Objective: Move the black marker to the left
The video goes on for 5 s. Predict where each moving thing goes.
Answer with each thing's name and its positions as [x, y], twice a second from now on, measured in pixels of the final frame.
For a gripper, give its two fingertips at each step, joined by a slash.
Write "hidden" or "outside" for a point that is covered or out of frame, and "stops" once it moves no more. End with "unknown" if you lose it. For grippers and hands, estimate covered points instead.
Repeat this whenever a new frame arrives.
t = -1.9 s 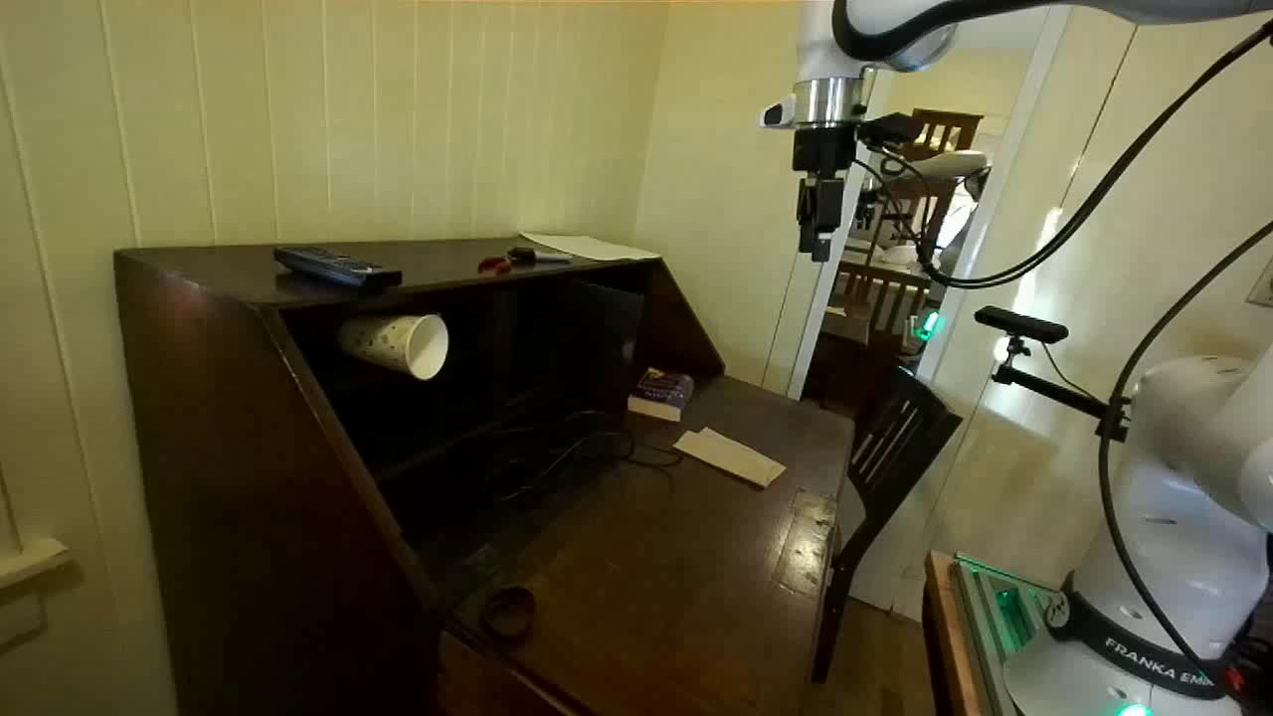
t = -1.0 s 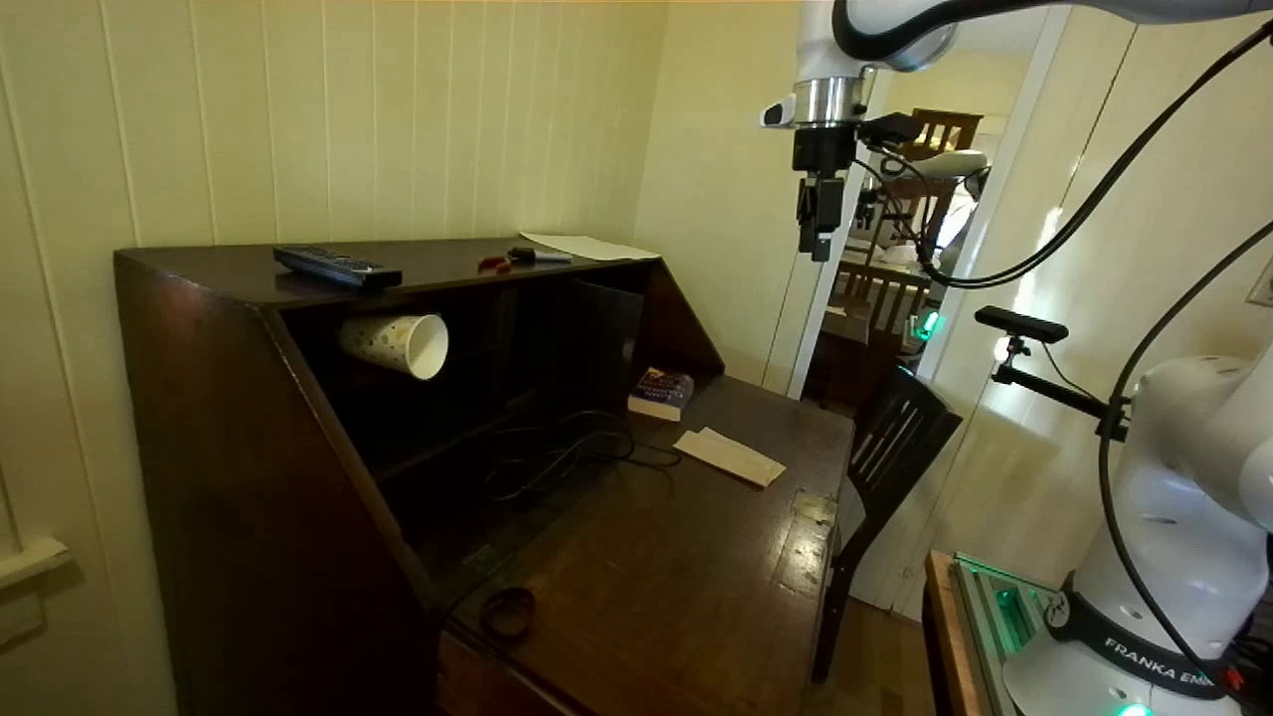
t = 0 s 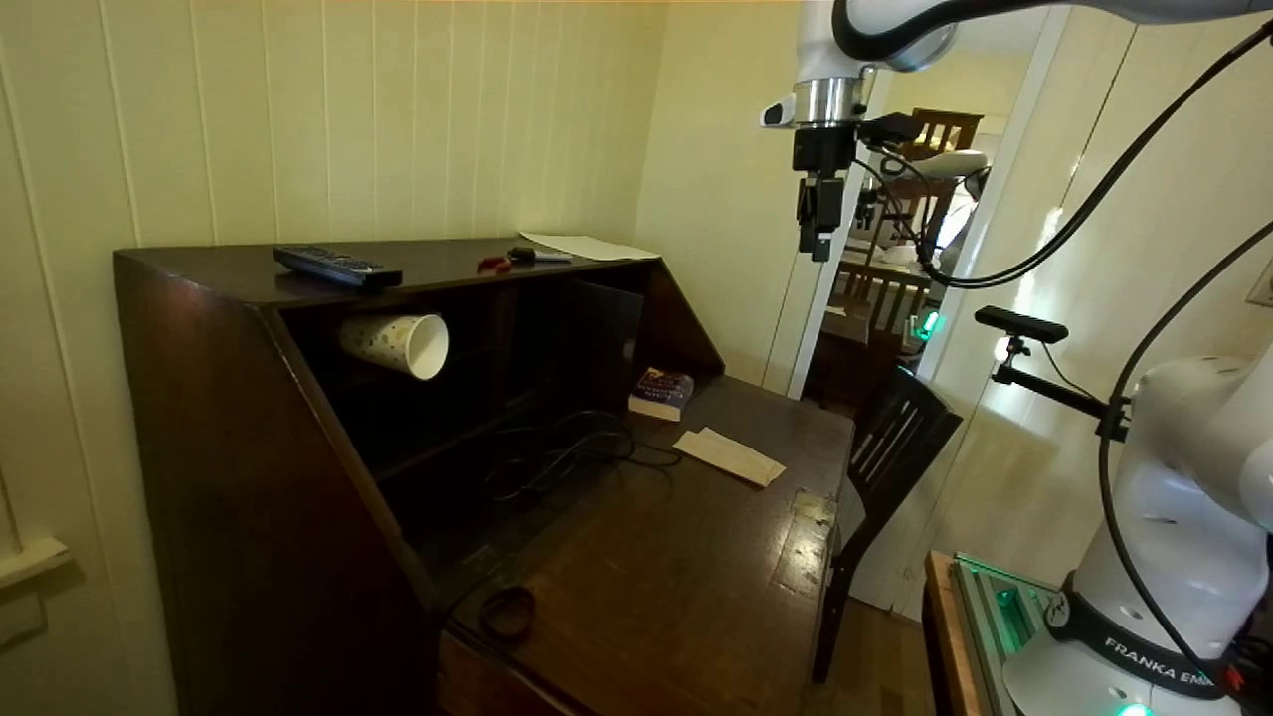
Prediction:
gripper: [808, 251]/[819, 261] [806, 251]/[818, 260] [729, 210]/[749, 224] [683, 190]/[718, 202] [662, 168]/[692, 186] [626, 168]/[642, 194] [610, 209]/[612, 226] [617, 198]/[608, 207] [602, 187]/[596, 201] [591, 201]/[586, 216] [610, 200]/[601, 213]

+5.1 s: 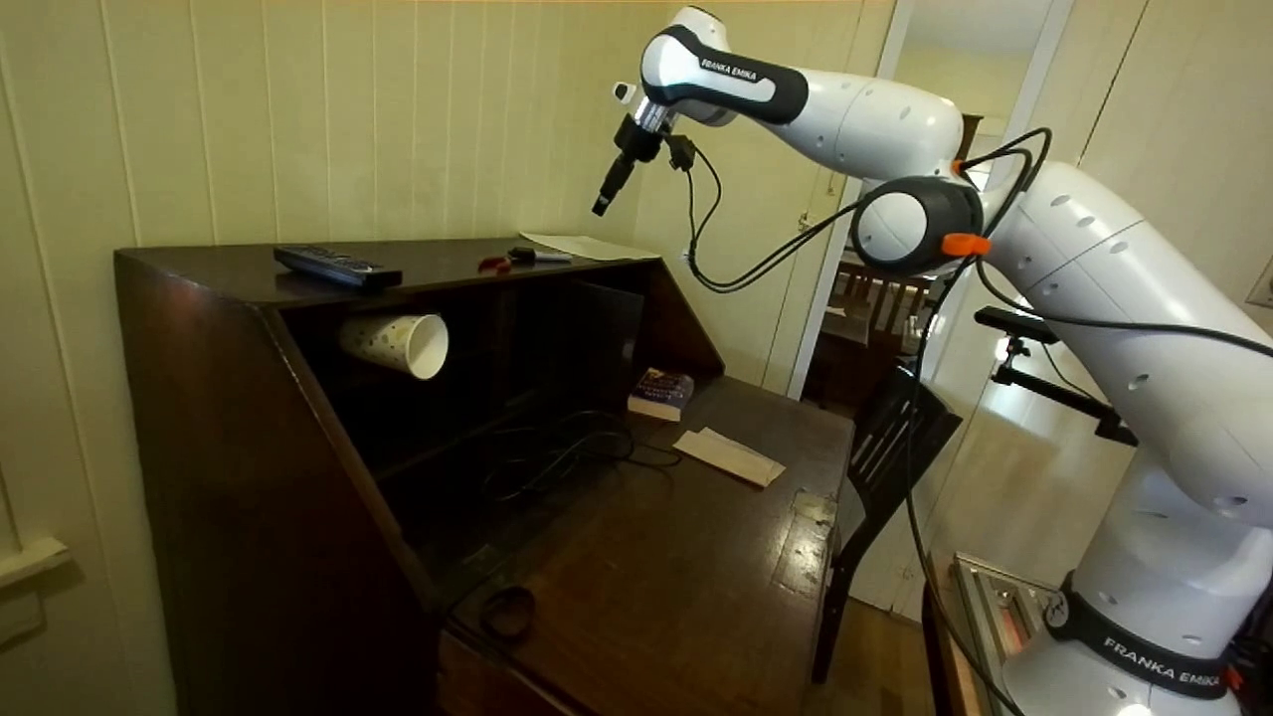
gripper: [609, 201]/[600, 214] [609, 208]/[607, 221] [629, 232]/[635, 241] [602, 220]/[603, 235] [566, 234]/[575, 257] [554, 212]/[559, 239] [562, 205]/[564, 234] [563, 204]/[562, 235] [563, 216]/[563, 250] [564, 221]/[565, 254] [567, 227]/[568, 258]

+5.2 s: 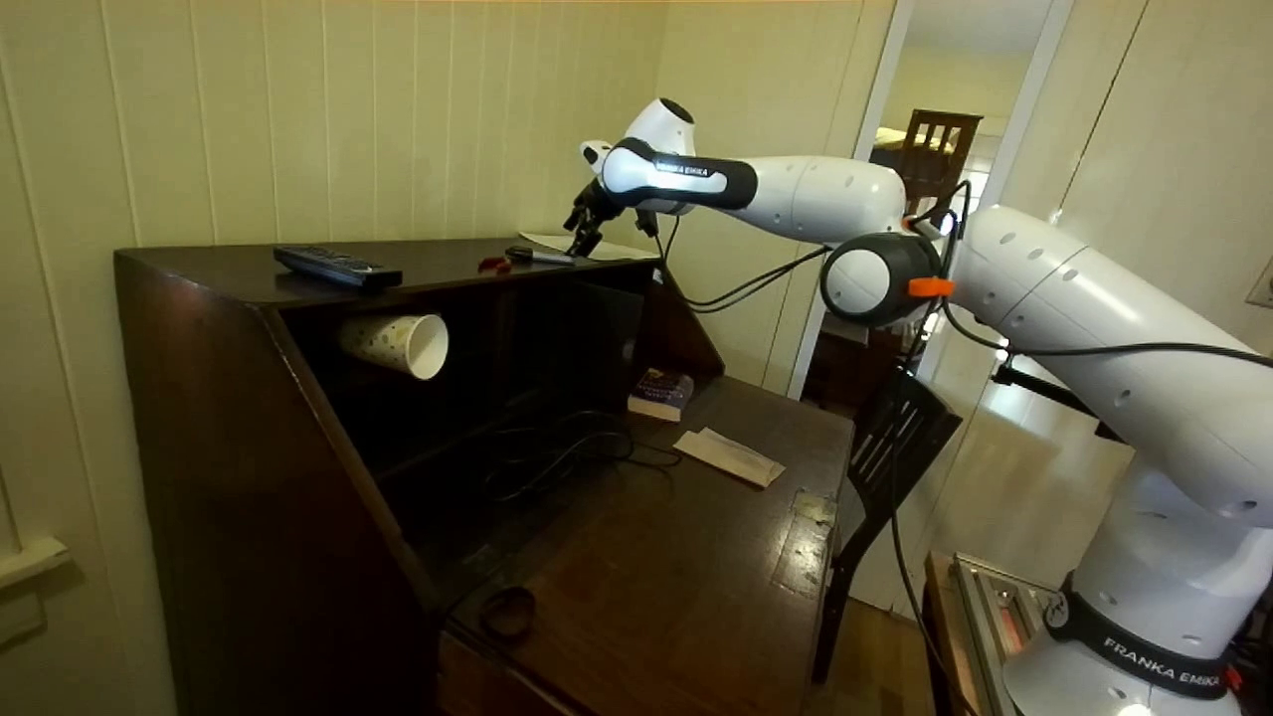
black marker: [539, 257] [541, 257] [541, 257] [541, 257] [541, 257] [541, 257] [541, 257] [541, 257] [541, 257] [556, 249] [578, 239]
gripper: [570, 229]/[570, 258] [575, 237]/[575, 263] [571, 226]/[566, 252] [564, 211]/[555, 230] [597, 220]/[587, 229] [586, 253]/[573, 261] [570, 256]/[557, 263] [576, 254]/[561, 259] [573, 263]/[568, 264] [572, 261]/[570, 263] [619, 236]/[622, 237]

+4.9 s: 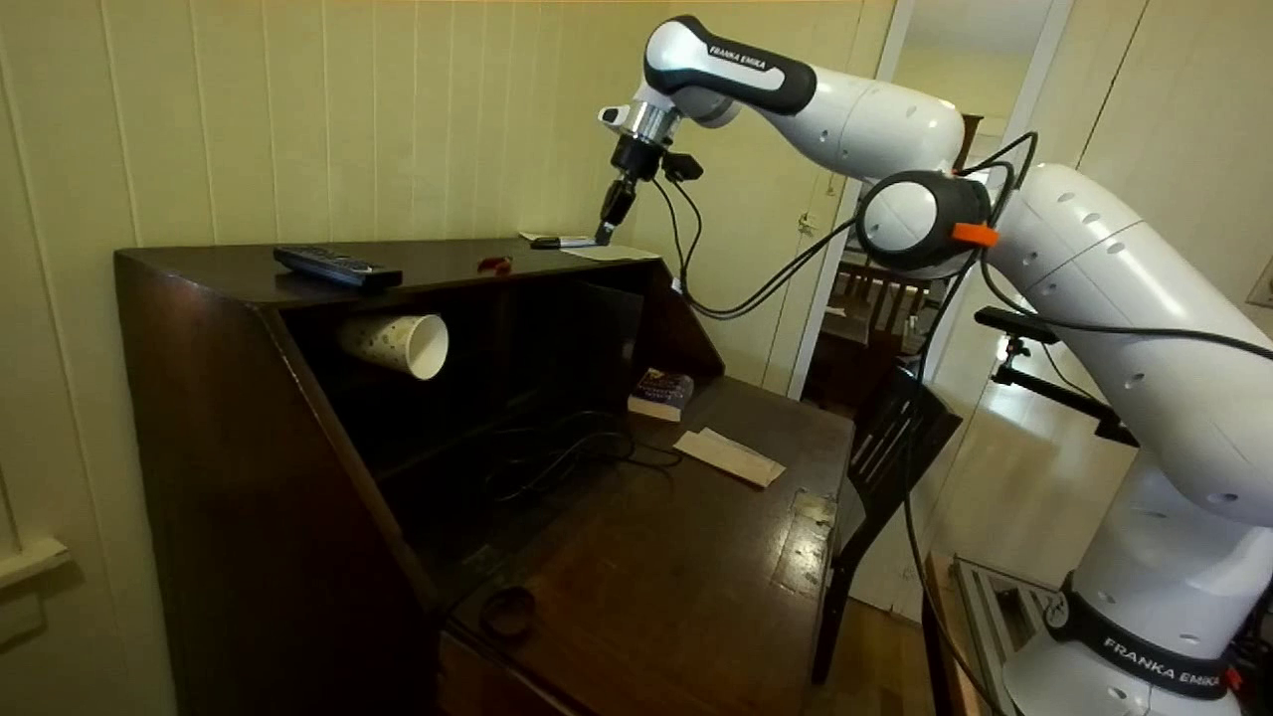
black marker: [567, 243] [606, 228] [601, 219] [582, 215] [525, 212] [489, 220] [487, 219] [485, 205] [493, 167] [511, 171] [507, 163]
gripper: [602, 244]/[603, 245] [642, 228]/[645, 228] [637, 220]/[640, 220] [625, 217]/[627, 217] [561, 212]/[561, 214] [528, 234]/[529, 234] [529, 234]/[530, 234] [520, 215]/[518, 215] [533, 179]/[528, 180] [552, 177]/[549, 179] [550, 171]/[548, 173]

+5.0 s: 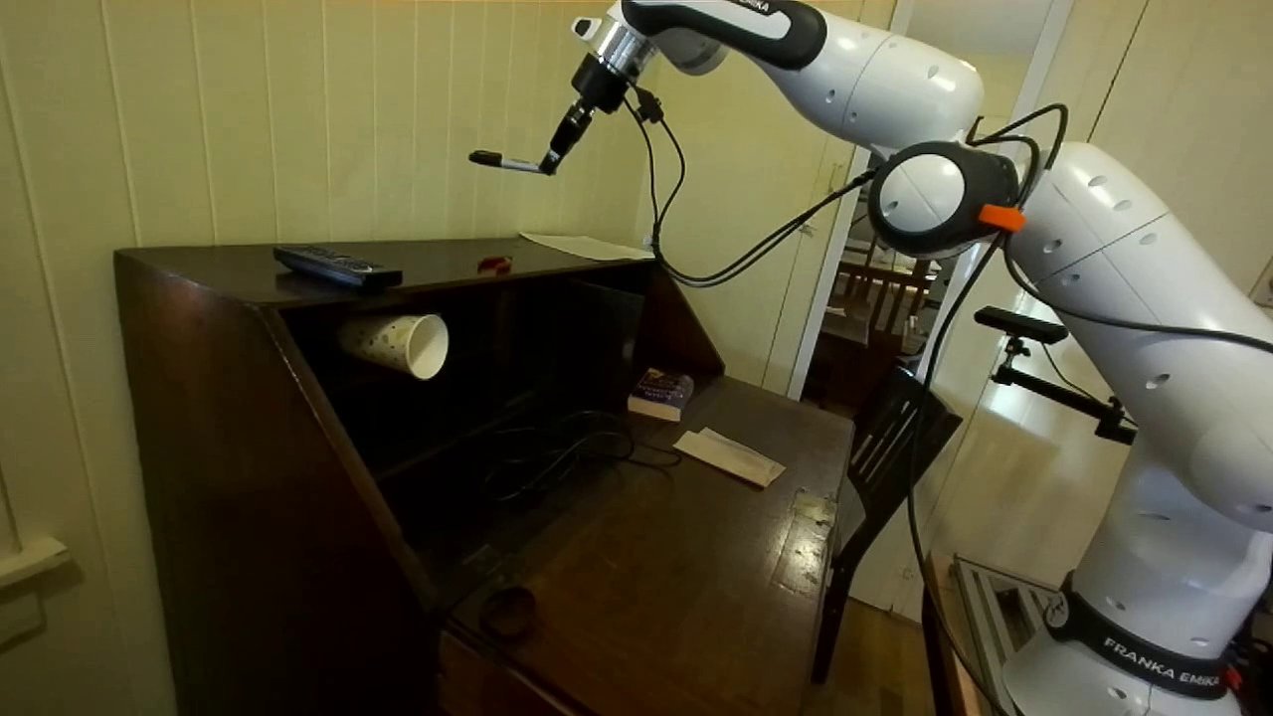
black marker: [507, 163] [518, 157] [560, 156] [608, 158] [616, 157] [590, 153] [564, 149] [554, 152] [555, 161] [531, 134] [567, 179]
gripper: [550, 171]/[548, 173] [549, 163]/[550, 165] [611, 157]/[615, 157] [672, 152]/[678, 148] [656, 151]/[659, 148] [652, 150]/[654, 148] [603, 135]/[605, 135] [603, 152]/[603, 152] [601, 152]/[600, 153] [577, 130]/[573, 130] [614, 165]/[613, 163]

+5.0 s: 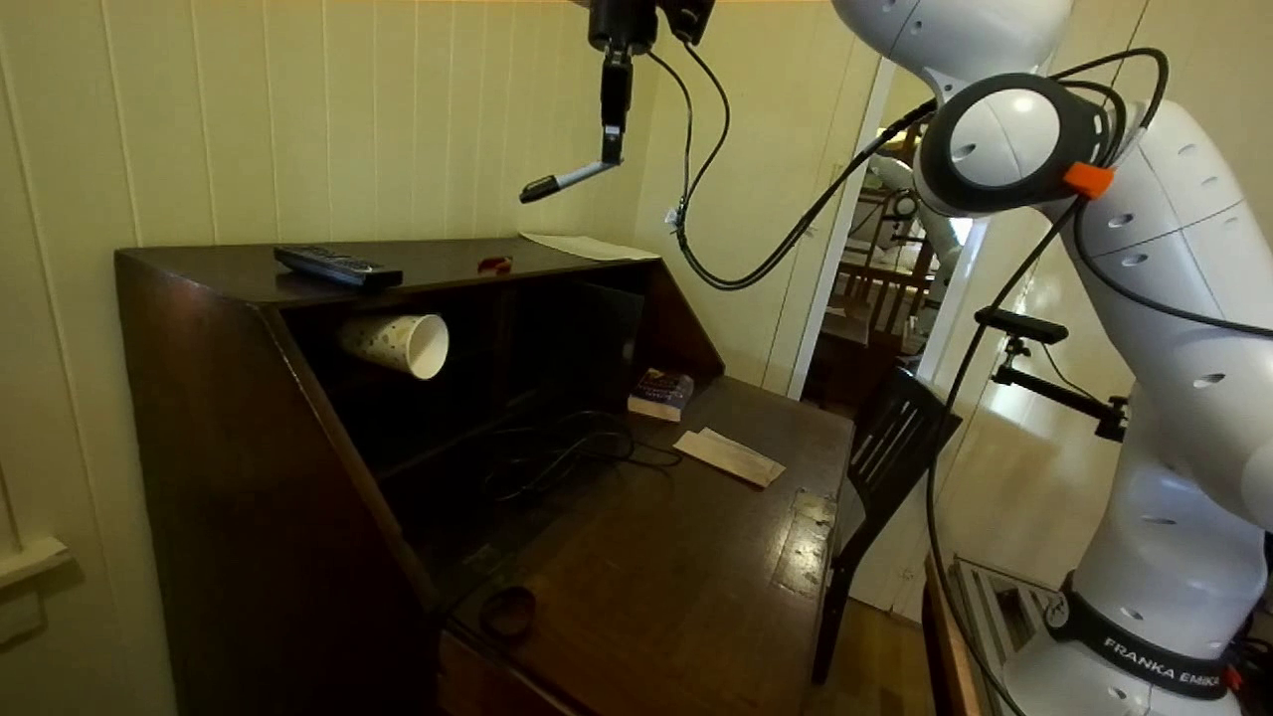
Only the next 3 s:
black marker: [567, 179] [534, 195] [500, 212] [461, 228] [398, 243] [366, 264] [366, 268]
gripper: [614, 165]/[613, 163] [622, 179]/[622, 179] [557, 209]/[555, 213] [510, 213]/[508, 219] [450, 231]/[447, 238] [411, 269]/[404, 279] [444, 222]/[417, 238]

